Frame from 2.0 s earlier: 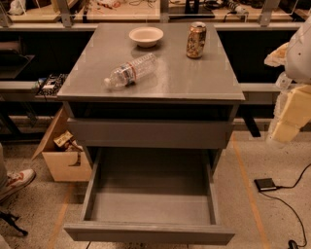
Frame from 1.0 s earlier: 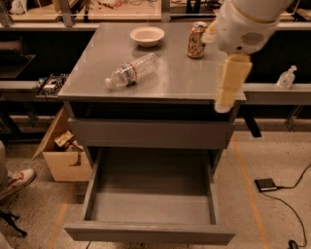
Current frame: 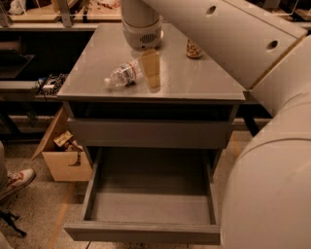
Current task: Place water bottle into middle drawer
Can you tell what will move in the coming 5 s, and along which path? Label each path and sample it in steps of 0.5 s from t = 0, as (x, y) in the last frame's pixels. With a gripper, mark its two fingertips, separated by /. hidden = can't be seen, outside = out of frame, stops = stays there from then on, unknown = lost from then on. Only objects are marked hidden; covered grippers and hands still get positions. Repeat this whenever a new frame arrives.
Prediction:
clear plastic water bottle: (132, 71) (132, 71) (132, 71) (132, 71) (132, 71) (134, 72) (138, 73) (149, 74) (154, 85) (152, 95) (154, 101)
robot gripper with yellow fingers: (155, 90)/(131, 41) (154, 89)/(131, 41) (153, 89)/(129, 43) (151, 87)/(128, 44) (148, 87)/(125, 48) (146, 86)/(130, 55) (147, 81)/(139, 61) (158, 83)/(154, 63) (162, 95)/(161, 74) (160, 105)/(160, 85) (162, 110)/(161, 90)

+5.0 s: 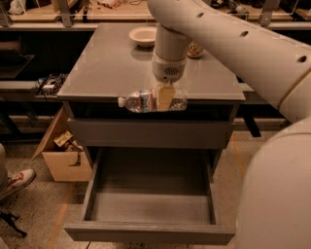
clear plastic water bottle: (154, 101) (160, 125) (162, 154) (163, 157) (162, 167) (157, 184) (150, 195) (141, 199) (136, 201) (134, 202) (134, 202)
robot gripper with yellow fingers: (162, 110)/(161, 90) (167, 135)/(166, 114) (169, 165)/(168, 145) (170, 168)/(169, 148) (168, 178)/(168, 159) (163, 194)/(164, 176) (154, 205)/(156, 188) (145, 209)/(148, 192) (140, 211)/(143, 194) (137, 212)/(141, 195) (137, 212)/(140, 195)

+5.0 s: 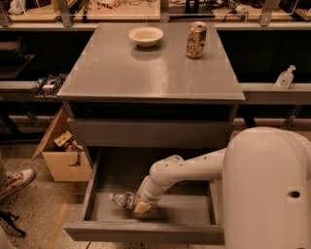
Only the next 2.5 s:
clear plastic water bottle: (134, 202) (134, 209) (140, 218) stops
robot gripper with yellow fingers: (137, 212)/(140, 195) (140, 220)/(144, 185) (146, 223)/(152, 176) (161, 220)/(173, 171) (179, 218)/(198, 168) (191, 217)/(215, 168)

